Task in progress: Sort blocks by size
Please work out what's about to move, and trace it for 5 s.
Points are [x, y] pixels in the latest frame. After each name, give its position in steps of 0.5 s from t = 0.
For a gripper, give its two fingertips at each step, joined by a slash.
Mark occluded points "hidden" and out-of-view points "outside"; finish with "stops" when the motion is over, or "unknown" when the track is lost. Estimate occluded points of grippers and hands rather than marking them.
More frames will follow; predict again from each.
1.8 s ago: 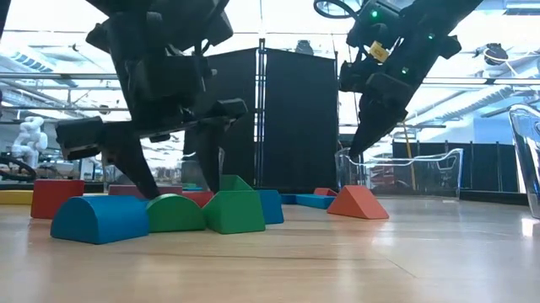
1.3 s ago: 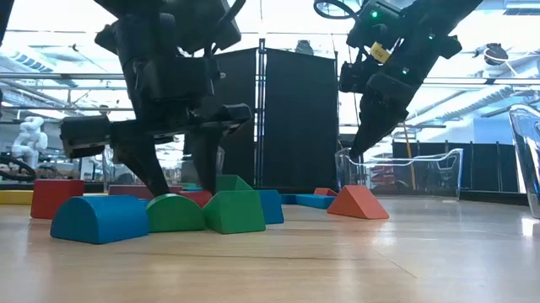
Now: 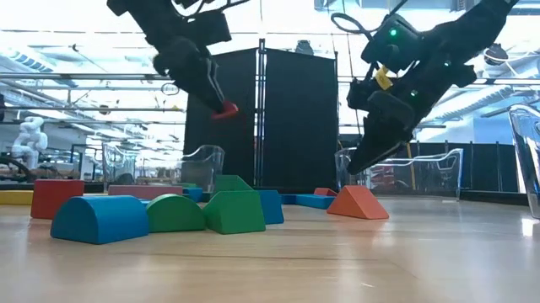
small red block: [224, 111] [191, 120] [171, 132] [164, 147] [157, 162] [150, 178] [149, 182] [147, 186] stops
robot's left gripper: [223, 109]/[221, 110] [184, 120]/[190, 122] [165, 134]/[174, 134] [154, 161]/[163, 162] [149, 175]/[158, 176] [145, 176]/[153, 177] [140, 174]/[155, 177] [157, 142]/[171, 142] [183, 121]/[193, 115] [186, 116]/[192, 106] [184, 159]/[189, 158]

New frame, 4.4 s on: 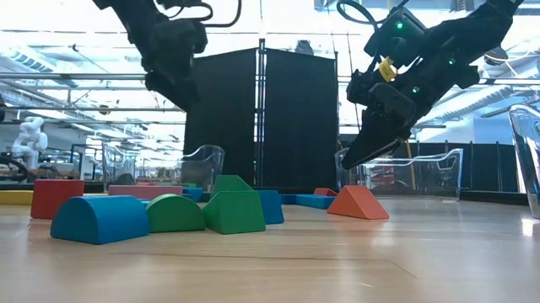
robot's left gripper: [190, 112]/[196, 102] [181, 152]/[184, 150] [187, 186]/[196, 188] [184, 193]/[195, 195] [172, 200]/[177, 201] [164, 178]/[166, 179] [154, 183]/[161, 185] [139, 191]/[149, 192] [145, 192]/[155, 193] stops

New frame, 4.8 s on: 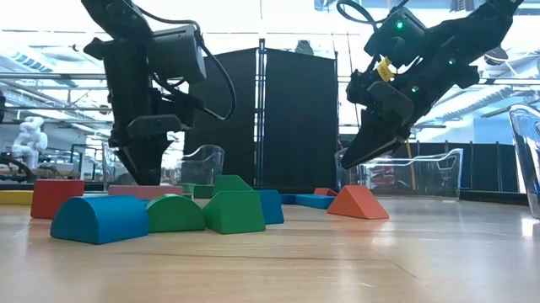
small blue block: hidden hidden [179, 150] [191, 124] [181, 135] [174, 154] [175, 169] [181, 178] hidden hidden hidden
robot's left gripper: [147, 192]/[154, 193] [150, 179]/[154, 179] [180, 144]/[185, 144] [188, 119]/[194, 118] [177, 127]/[184, 127] [170, 152]/[177, 153] [168, 165]/[174, 166] [170, 172]/[179, 173] [170, 168]/[180, 170] [185, 132]/[194, 132] [185, 102]/[185, 95]
robot's right gripper: [342, 163]/[344, 166] [342, 162]/[343, 166] [343, 163]/[344, 166] [351, 174]/[352, 176] stops

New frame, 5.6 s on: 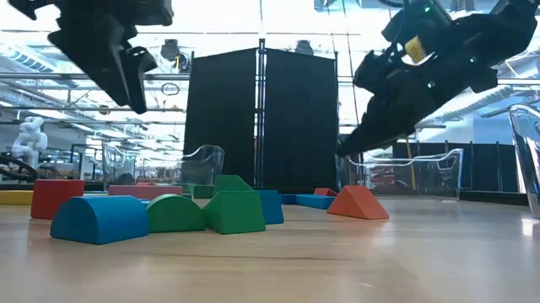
thick red block: [57, 199] [57, 199] [57, 199] [56, 199] [55, 199] [58, 194] [85, 158] [147, 99] [192, 79] [193, 105] [177, 134]
robot's left gripper: [143, 114]/[127, 106] [109, 146]/[76, 142] [94, 151]/[41, 145] [83, 198]/[25, 204] [85, 205]/[49, 211] [83, 204]/[58, 208] [116, 161]/[94, 160] [169, 100]/[160, 97] [202, 82]/[202, 81] [190, 103]/[195, 103] [169, 132]/[175, 132]
robot's right gripper: [338, 149]/[337, 152] [334, 138]/[332, 142] [312, 97]/[307, 103] [285, 124]/[281, 128] [293, 145]/[290, 148] [293, 146]/[291, 149] [293, 146]/[291, 148] [293, 147]/[291, 149] stops

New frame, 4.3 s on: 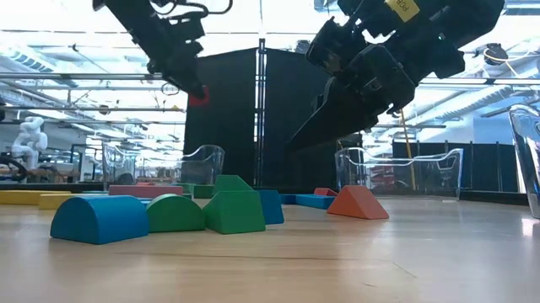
thick red block: [198, 96] [182, 125] [167, 149] [152, 161] [138, 174] [128, 183] stops
robot's left gripper: [198, 97]/[202, 97] [171, 116]/[177, 117] [166, 158]/[172, 158] [147, 176]/[153, 177] [144, 174]/[154, 176] [162, 139]/[172, 139] [191, 115]/[198, 113] [204, 125]/[209, 120] [207, 150]/[209, 146] [200, 170]/[193, 165] [185, 181]/[159, 177]

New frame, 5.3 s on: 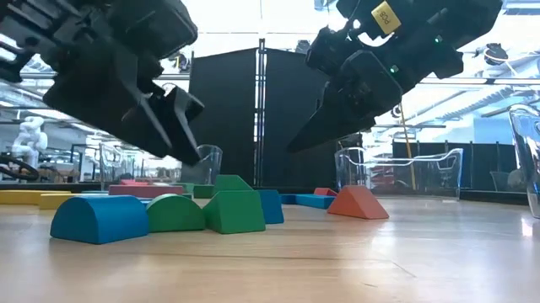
green half-round block: [175, 214] [175, 214] [175, 209] [167, 203] [167, 202] [170, 201] [169, 201] [170, 202] [173, 202] [174, 202] [171, 195]
flat blue block: [105, 201] [105, 201] [105, 201] [99, 201] [72, 202] [65, 202] [65, 202] [65, 202] [65, 202] [65, 202] [13, 202]
short blue block: [143, 208] [143, 208] [143, 208] hidden [129, 205] [132, 205] [132, 205] [132, 205] [132, 205] [132, 205] [82, 197]
robot's left gripper: [194, 160]/[165, 150] [195, 183]/[167, 176] [180, 204]/[153, 199] [168, 209]/[146, 212] [172, 198]/[158, 208] [185, 163]/[182, 163] [168, 188]/[156, 190] [188, 174]/[176, 170] [190, 160]/[170, 165] [214, 158]/[170, 176] [209, 186]/[155, 207]
robot's right gripper: [290, 147]/[289, 149] [290, 148]/[289, 150] [290, 148]/[289, 150] [292, 150]/[291, 152] [292, 151]/[292, 153] [294, 153]/[293, 155] [294, 154]/[294, 155] [295, 155]/[295, 157] [296, 156]/[295, 157] [315, 178]/[313, 176] [313, 176]/[311, 174]

